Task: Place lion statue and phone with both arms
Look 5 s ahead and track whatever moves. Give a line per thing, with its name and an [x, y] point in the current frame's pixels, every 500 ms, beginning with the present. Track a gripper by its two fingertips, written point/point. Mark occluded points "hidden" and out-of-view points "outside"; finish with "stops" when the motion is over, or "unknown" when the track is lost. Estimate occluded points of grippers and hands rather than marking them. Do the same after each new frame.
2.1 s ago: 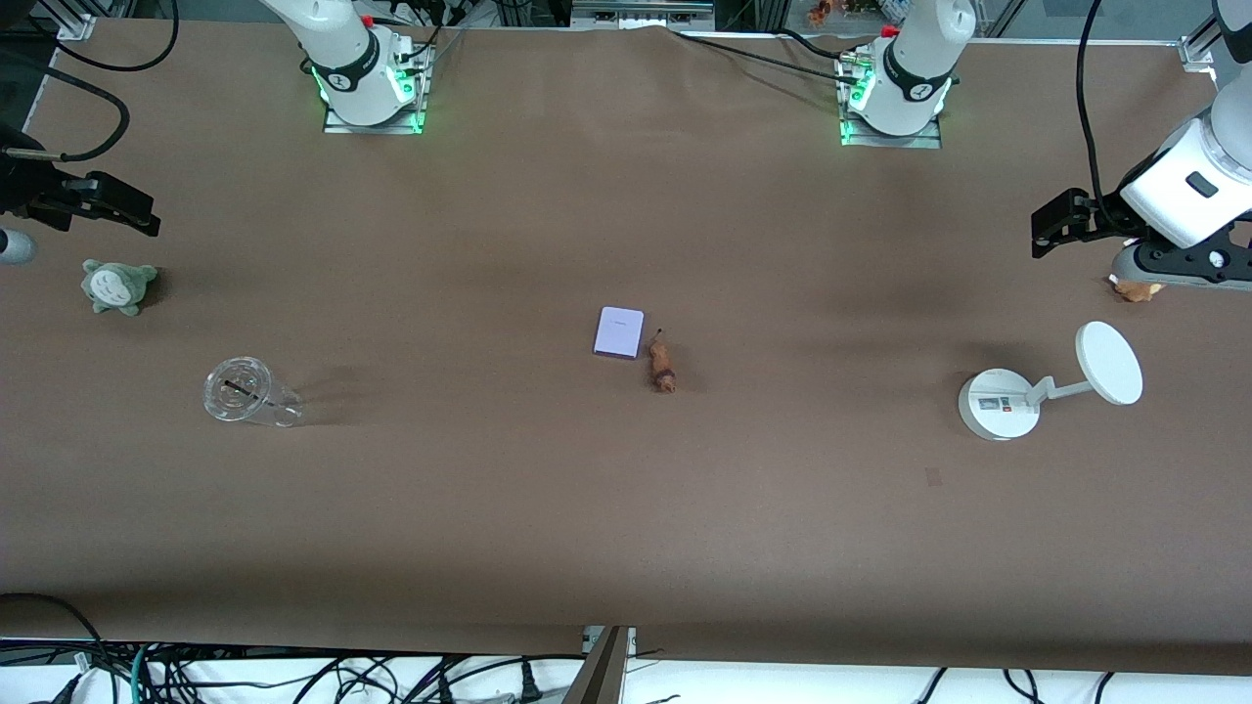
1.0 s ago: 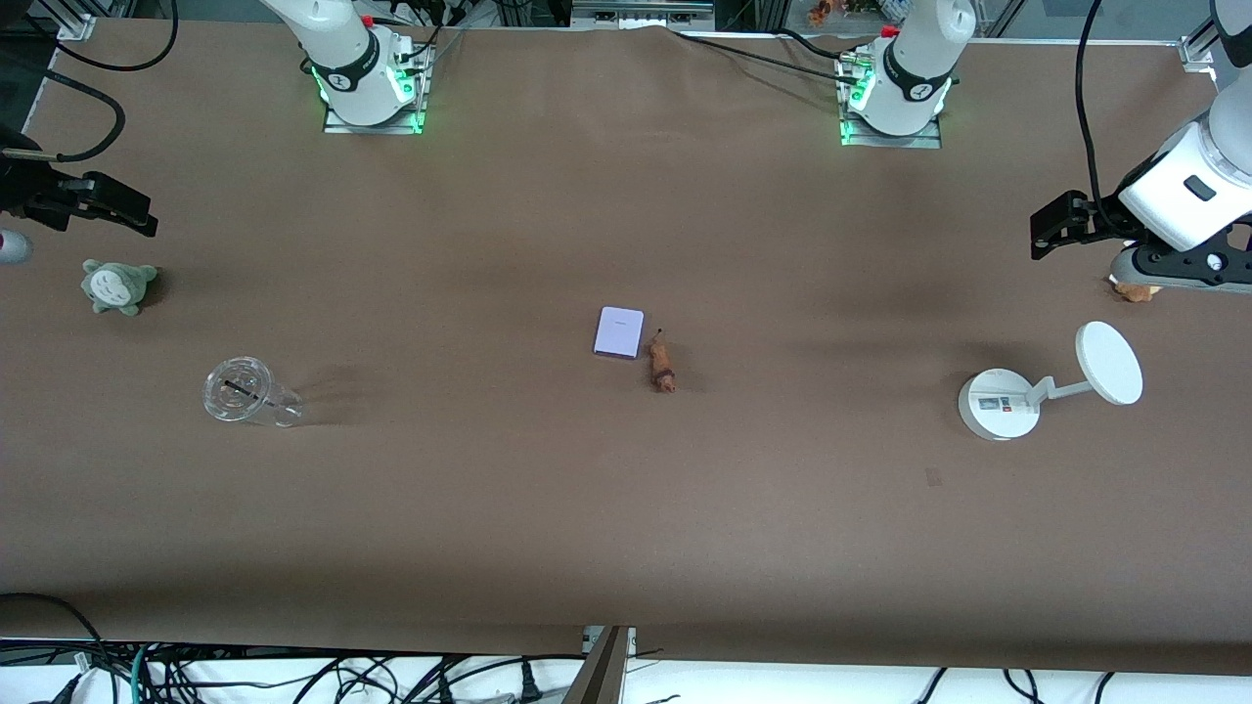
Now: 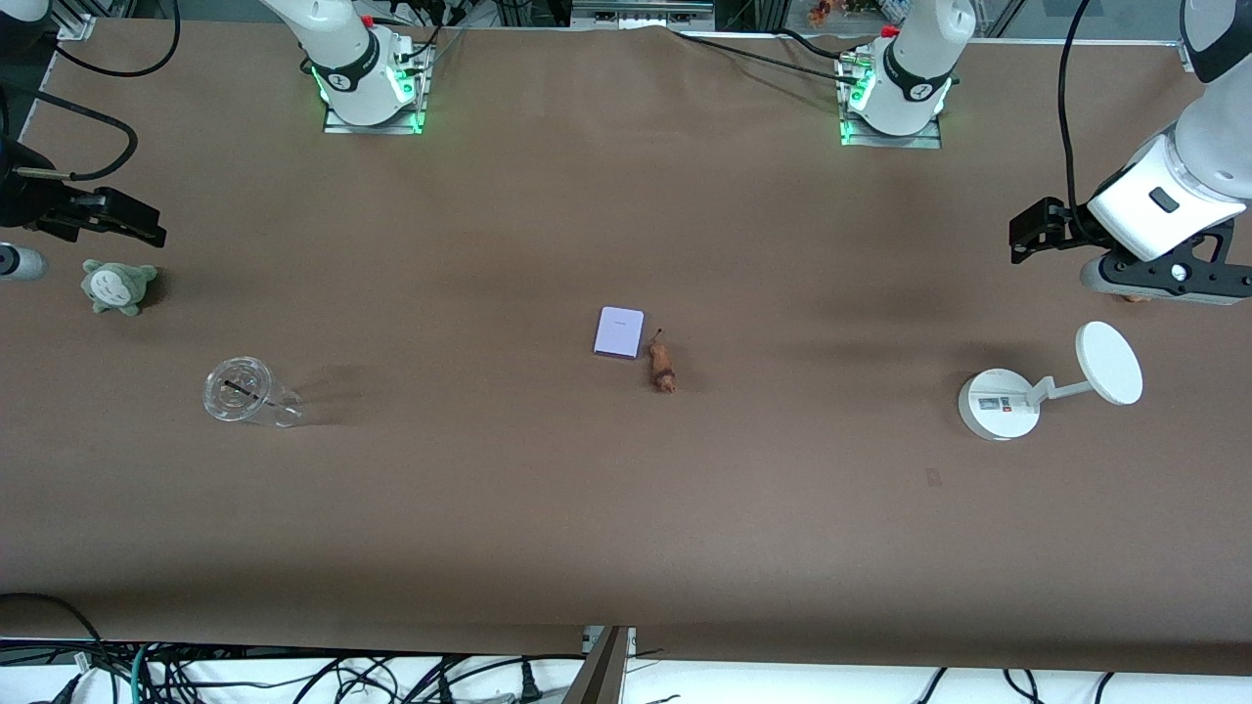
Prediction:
brown lion statue: [661, 364] [661, 364] [661, 364] hidden hidden hidden hidden hidden hidden hidden [921, 391]
robot's left gripper: [1017, 256]/[1098, 265] [929, 263]/[1006, 272] [762, 315]/[827, 319] [667, 355]/[723, 360] [640, 369]/[692, 369] [644, 374]/[681, 374] [674, 375]/[694, 375] [803, 397]/[825, 400] [901, 405]/[923, 410] [908, 404]/[928, 409] [901, 400]/[945, 411]
robot's right gripper: [81, 234]/[160, 240] [99, 259]/[175, 264] [116, 278]/[190, 283] [182, 324]/[253, 323] [243, 361]/[309, 357] [283, 367]/[346, 361] [348, 370]/[409, 367] [447, 359]/[505, 363] [552, 337]/[604, 347] [592, 323]/[641, 333] [597, 318]/[646, 327]

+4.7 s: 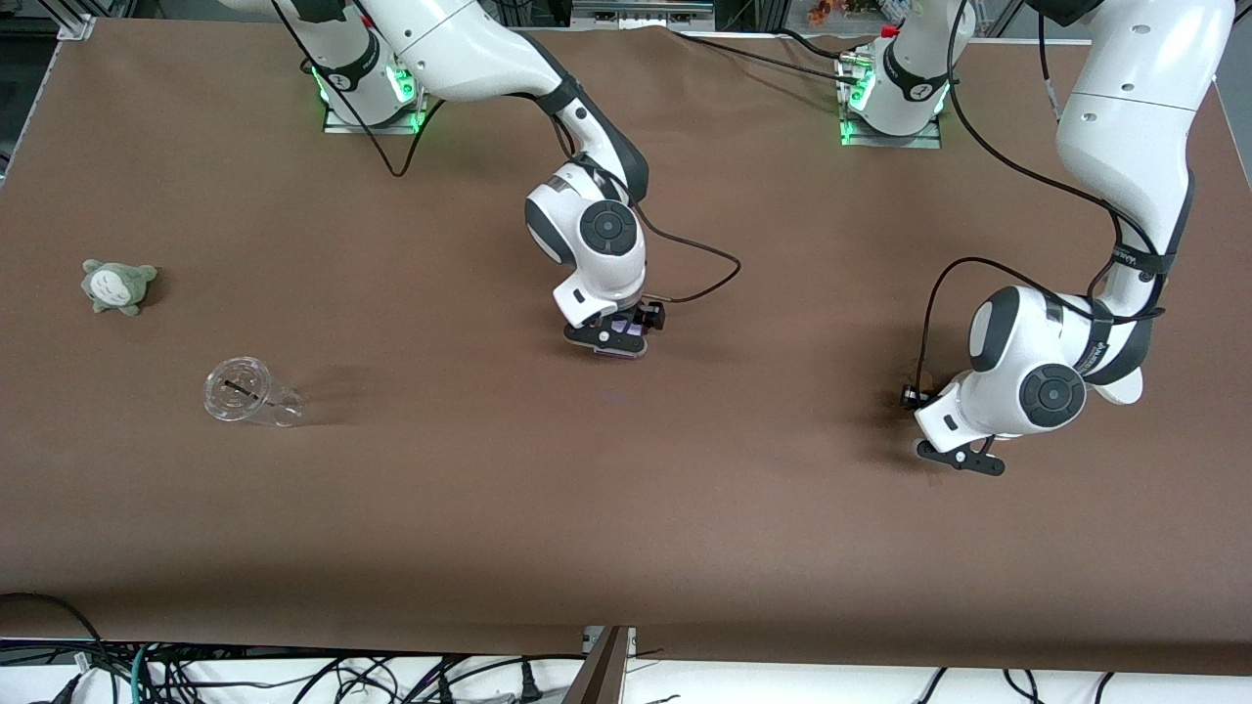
lavender folded phone: [618, 332] [618, 333] [618, 334] [579, 368] [451, 421] [408, 417] [371, 412] stops
robot's left gripper: [908, 403]/[935, 410] [902, 391]/[955, 405] [948, 343]/[1013, 359] [1050, 279]/[1134, 288] [1064, 285]/[1151, 291] [1047, 268]/[1132, 274] [1030, 257]/[1114, 264] stops
robot's right gripper: [596, 320]/[645, 329] [597, 317]/[645, 326] [602, 320]/[643, 328] [562, 353]/[606, 357] [430, 401]/[476, 402] [371, 401]/[417, 403] [348, 397]/[393, 398] [343, 396]/[389, 395] [325, 408]/[380, 404] [263, 406]/[329, 403] [160, 360]/[236, 356]

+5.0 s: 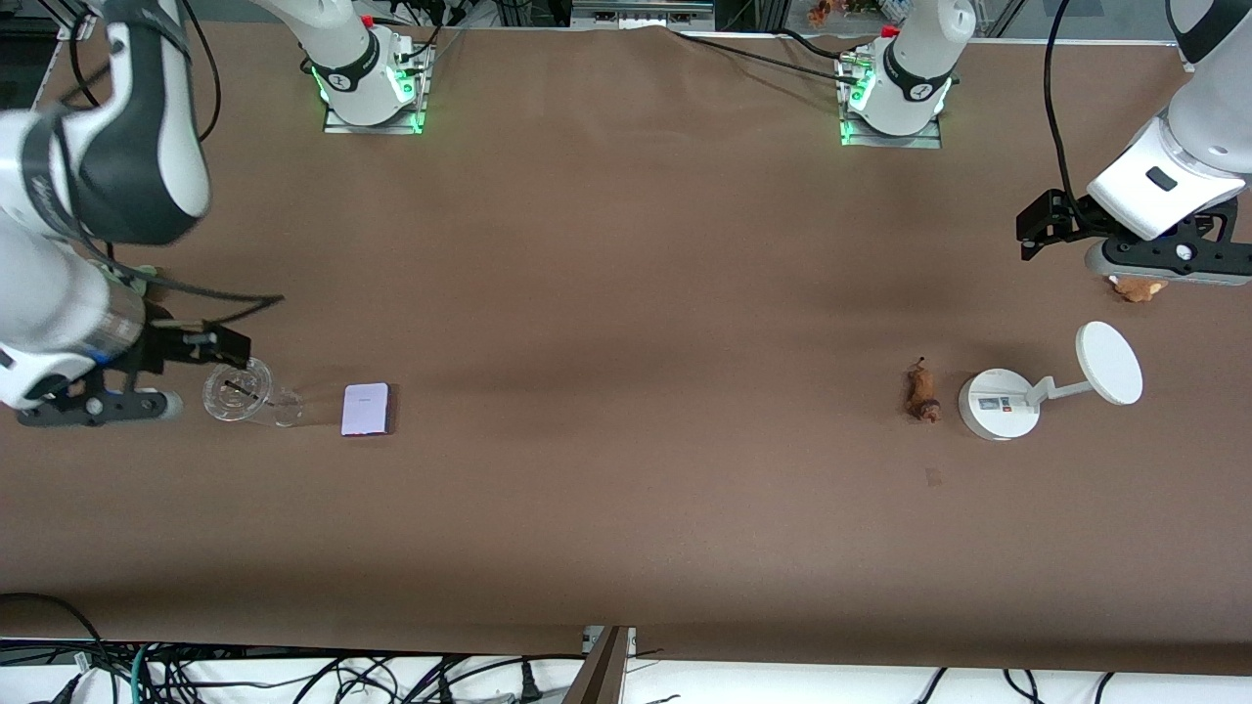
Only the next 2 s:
robot's right gripper: [166, 367]/[242, 363] [112, 299]/[190, 296] [94, 241]/[171, 238] stops

